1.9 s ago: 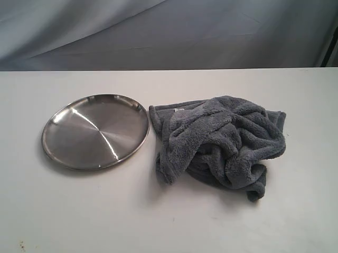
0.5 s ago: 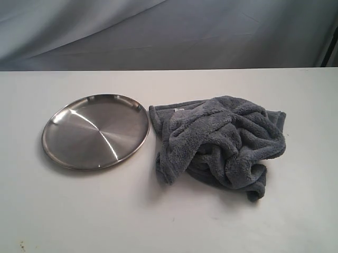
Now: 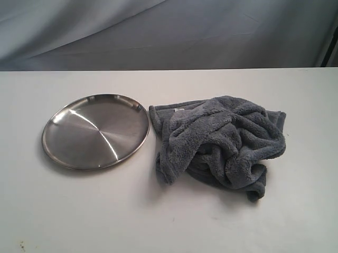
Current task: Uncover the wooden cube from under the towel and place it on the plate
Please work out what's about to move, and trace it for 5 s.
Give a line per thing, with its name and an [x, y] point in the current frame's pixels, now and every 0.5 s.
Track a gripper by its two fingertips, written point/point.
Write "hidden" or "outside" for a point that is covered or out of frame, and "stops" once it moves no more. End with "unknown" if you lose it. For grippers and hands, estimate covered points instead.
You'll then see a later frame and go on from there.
robot's right gripper: outside outside [282, 31]/[282, 31] [222, 53]/[222, 53] [232, 47]/[232, 47] [236, 46]/[236, 46] [227, 28]/[227, 28] [240, 56]/[240, 56] [248, 50]/[248, 50] [194, 105]/[194, 105] [198, 57]/[198, 57]

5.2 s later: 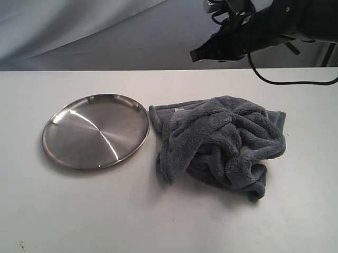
grey towel: [219, 142] [219, 142] [219, 142] [219, 142] [219, 142] [219, 143] [219, 143] [221, 143] [224, 137] [235, 119] [265, 108]
robot's right gripper: [210, 53]/[210, 53] [246, 112]/[246, 112] [199, 152]/[199, 152] [187, 129]/[188, 128] [188, 128]/[202, 94] [192, 141]/[204, 107] [188, 140]/[199, 113] [195, 119]/[197, 116] [198, 96]/[199, 94] [225, 37]/[227, 33] outside

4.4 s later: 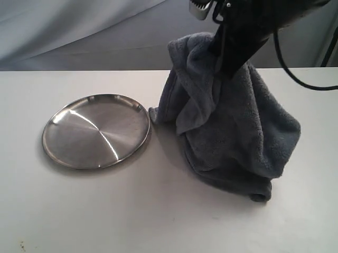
grey towel: [229, 121] [259, 110] [290, 99] [300, 102] [296, 113] [292, 124] [271, 177] [262, 210] stops
robot's right gripper: [216, 49]/[217, 46] outside outside outside [328, 10]/[331, 7] [307, 38]/[309, 34] [255, 123]/[256, 119] [228, 193]/[230, 178] [203, 208]/[209, 177] [262, 195]/[263, 189] [251, 231]/[251, 229]

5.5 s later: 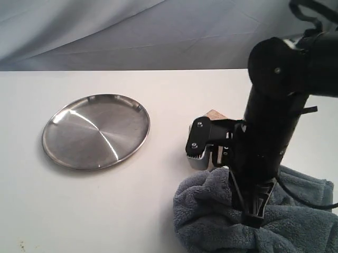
wooden cube: [214, 139] [214, 139] [214, 139] [214, 139] [215, 138] [222, 137] [222, 137] [222, 137] [222, 137] [218, 104] [161, 95]
robot's right gripper: [239, 209]/[239, 207] [197, 125]/[203, 110] [194, 107]/[229, 72] [193, 128]/[224, 96] [191, 136]/[218, 103] [204, 129]/[235, 101] [206, 142]/[236, 114] [205, 146]/[231, 121] [206, 144]/[230, 121] [201, 111]/[230, 90] [135, 99]/[163, 73]

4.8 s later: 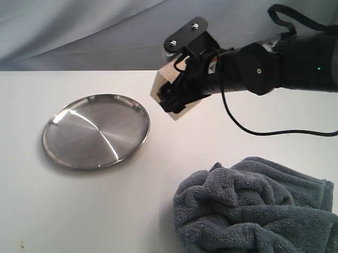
wooden cube: [178, 89] [135, 105] [112, 101] [109, 106] [107, 112] stops
robot's right gripper: [165, 97]/[195, 72] [119, 114]/[143, 87] [97, 106]/[122, 82] [93, 116]/[116, 93] [91, 117]/[115, 95] [89, 115]/[114, 94] [85, 113]/[116, 89] [79, 110]/[111, 85] [58, 42]/[97, 16] [138, 26]/[148, 19] [214, 11]/[214, 11]

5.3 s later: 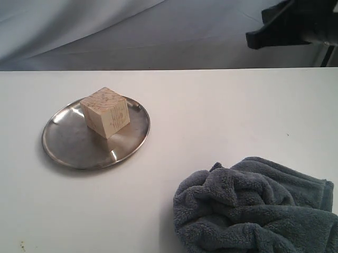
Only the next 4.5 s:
robot's right gripper: [268, 16]/[268, 16] [305, 59]/[305, 59] [328, 63]/[328, 63] [330, 61]/[330, 61] [335, 74]/[335, 74] outside outside outside outside outside

